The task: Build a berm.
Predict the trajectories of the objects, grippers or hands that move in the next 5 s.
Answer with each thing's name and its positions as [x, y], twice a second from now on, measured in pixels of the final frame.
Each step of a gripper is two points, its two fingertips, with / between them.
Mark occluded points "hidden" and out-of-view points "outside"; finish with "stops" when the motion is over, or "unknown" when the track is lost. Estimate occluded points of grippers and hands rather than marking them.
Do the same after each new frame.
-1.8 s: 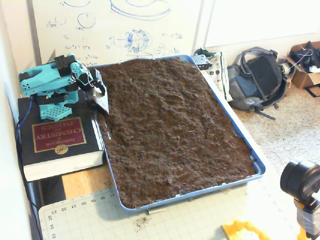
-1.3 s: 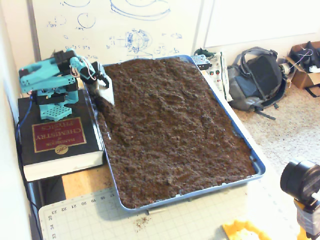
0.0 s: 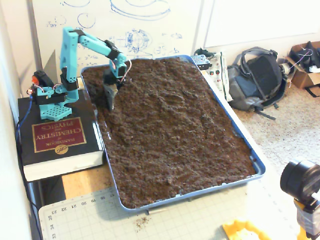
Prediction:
gripper with scoop blade: [110, 103]/[112, 97] [122, 101]/[124, 94] [143, 90]/[144, 82] [131, 82]/[131, 72] [109, 104]/[109, 97] [118, 104]/[118, 97] [136, 92]/[135, 85] [139, 85]/[137, 76] [116, 98]/[115, 88] [109, 117]/[109, 108] [109, 125]/[111, 117]

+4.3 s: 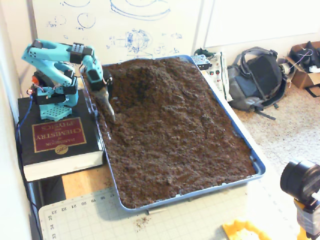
gripper with scoop blade: [111, 112]/[109, 101] [107, 125]/[109, 117] [111, 125]/[113, 116] [116, 122]/[115, 112] [124, 122]/[123, 113] [132, 123]/[131, 114] [146, 118]/[144, 109] [152, 107]/[149, 98] [153, 99]/[149, 90] [134, 104]/[130, 95] [124, 104]/[121, 96]

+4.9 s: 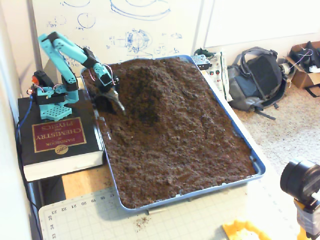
gripper with scoop blade: [121, 106]/[118, 98] [136, 94]/[133, 86] [141, 84]/[137, 77] [122, 88]/[120, 79] [112, 97]/[112, 89] [124, 90]/[123, 83] [135, 82]/[134, 75] [146, 75]/[143, 67] [140, 85]/[135, 76] [128, 116]/[122, 105] [122, 124]/[119, 114]

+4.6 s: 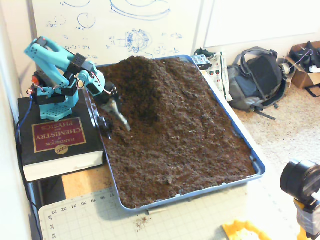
gripper with scoop blade: [126, 123]/[120, 112] [121, 124]/[119, 114] [117, 126]/[117, 117] [124, 128]/[124, 118] [131, 130]/[132, 120] [142, 127]/[143, 117] [152, 118]/[152, 108] [159, 106]/[157, 96] [152, 109]/[150, 99] [135, 121]/[133, 110] [122, 131]/[121, 121]

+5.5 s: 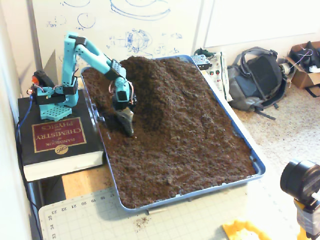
gripper with scoop blade: [129, 130]/[130, 119] [146, 125]/[144, 115] [127, 124]/[127, 113] [117, 128]/[117, 119] [121, 128]/[121, 119] [129, 128]/[130, 119] [138, 126]/[139, 116] [146, 122]/[147, 113] [154, 119]/[153, 109] [154, 109]/[153, 101] [138, 97]/[137, 88]

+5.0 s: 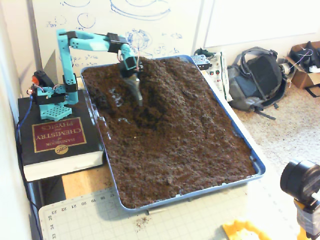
gripper with scoop blade: [138, 97]/[137, 88] [123, 98]/[122, 89] [109, 93]/[110, 85] [108, 91]/[108, 83] [112, 92]/[111, 84] [117, 92]/[117, 84] [121, 91]/[121, 83] [124, 91]/[124, 83] [127, 91]/[127, 83] [141, 78]/[141, 71] [137, 79]/[135, 71]

